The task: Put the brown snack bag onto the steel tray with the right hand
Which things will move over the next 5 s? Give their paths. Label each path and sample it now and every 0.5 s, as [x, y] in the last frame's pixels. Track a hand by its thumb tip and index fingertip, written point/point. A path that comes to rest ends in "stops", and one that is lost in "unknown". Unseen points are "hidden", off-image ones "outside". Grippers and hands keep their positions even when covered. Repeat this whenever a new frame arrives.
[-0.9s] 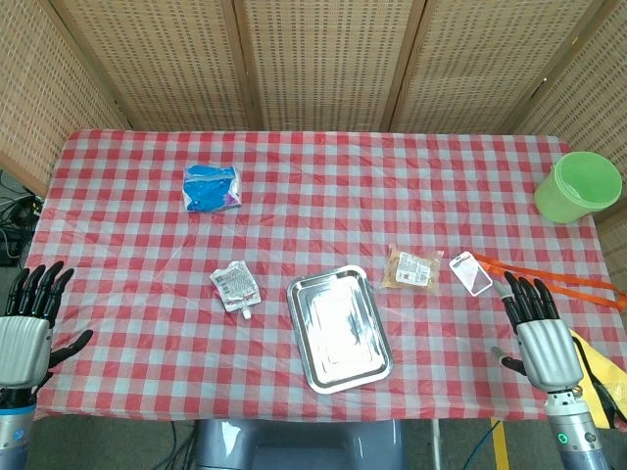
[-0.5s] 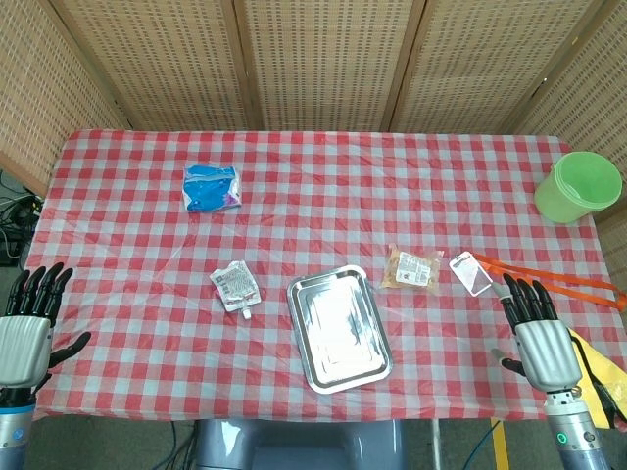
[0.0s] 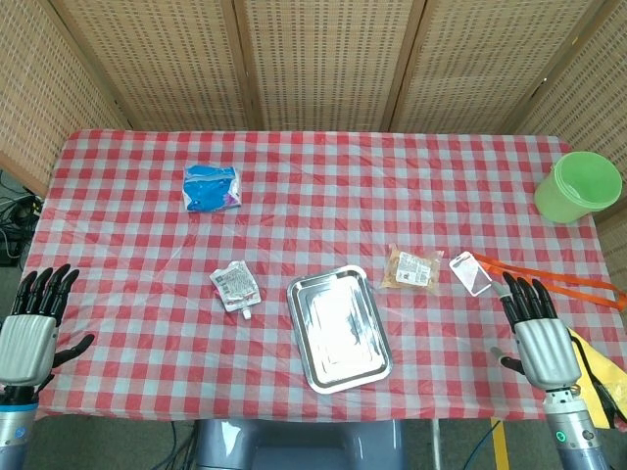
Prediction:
brown snack bag: [412, 269] [412, 269] [412, 269] [412, 269] [412, 269] [412, 269] [409, 271] [371, 291] [341, 316] [342, 327] [344, 328]
right hand: [502, 359]/[506, 272] [501, 359]/[506, 272] [458, 331]/[454, 247] [422, 307]/[414, 231] [410, 294]/[404, 224] [420, 295]/[416, 228] [417, 291]/[412, 246] [386, 309]/[371, 262] [360, 331]/[337, 284] [362, 336]/[334, 259] [397, 317]/[381, 237]

